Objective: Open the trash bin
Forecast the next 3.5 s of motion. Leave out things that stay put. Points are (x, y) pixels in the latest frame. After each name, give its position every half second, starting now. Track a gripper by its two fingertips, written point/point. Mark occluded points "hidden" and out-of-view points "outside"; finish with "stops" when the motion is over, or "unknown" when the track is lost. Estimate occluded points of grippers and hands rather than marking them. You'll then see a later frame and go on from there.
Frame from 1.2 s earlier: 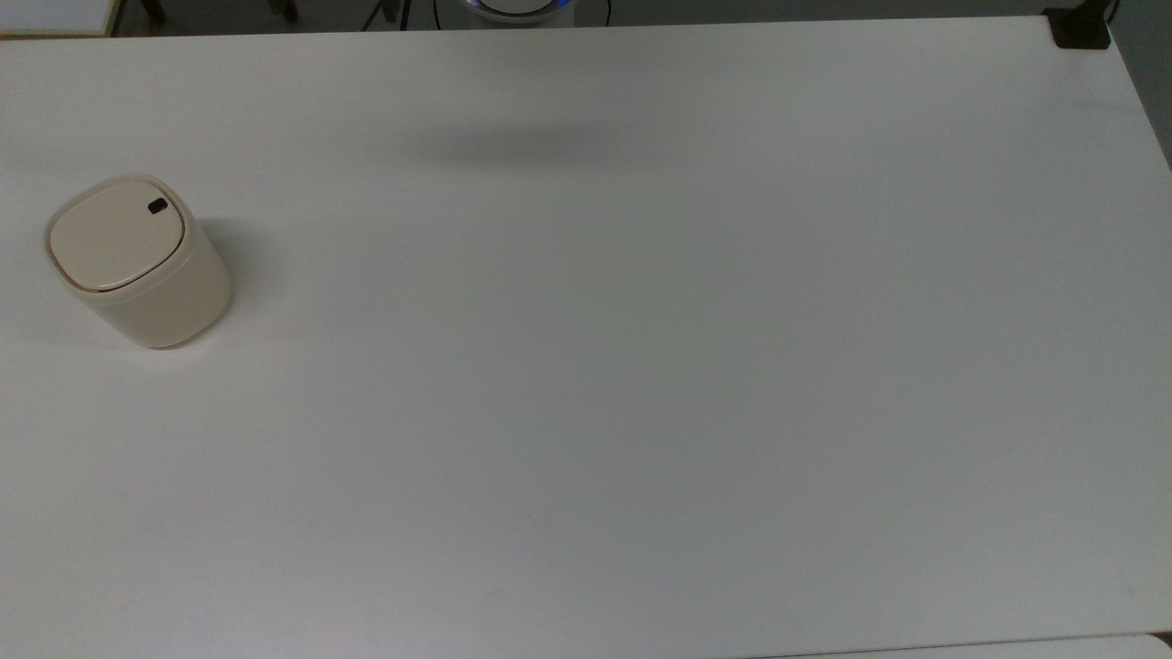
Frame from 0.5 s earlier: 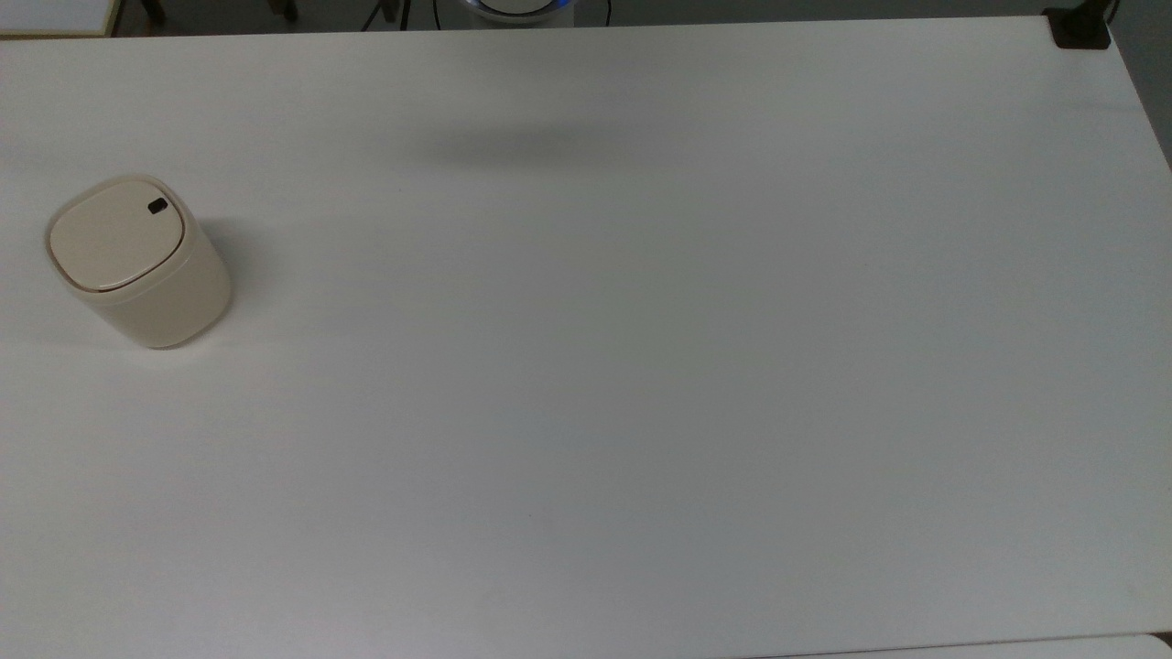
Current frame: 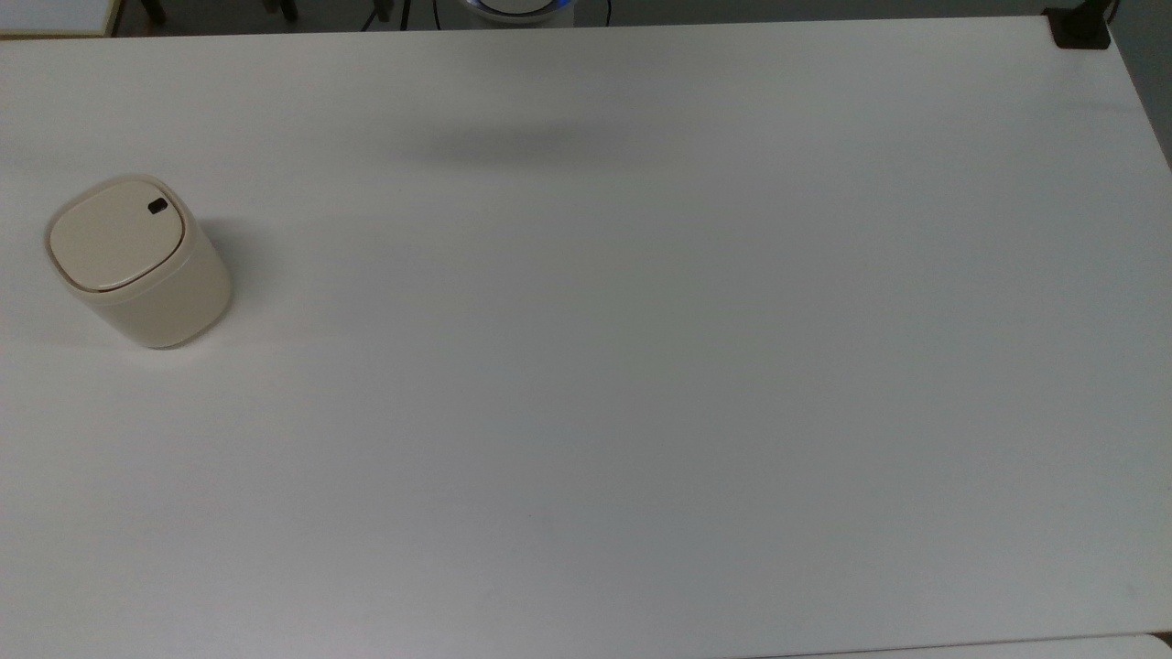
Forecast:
beige trash bin lid: (115, 234) (115, 234) (115, 234) (115, 234) (115, 235) (114, 235) (79, 232) (43, 230)
gripper: (280, 9)/(383, 17) (266, 18)/(355, 28) (233, 58)/(243, 61) (148, 138)/(149, 139) (120, 192)/(120, 193) (134, 223)/(135, 224) (125, 193)/(126, 194) (259, 53)/(283, 60)

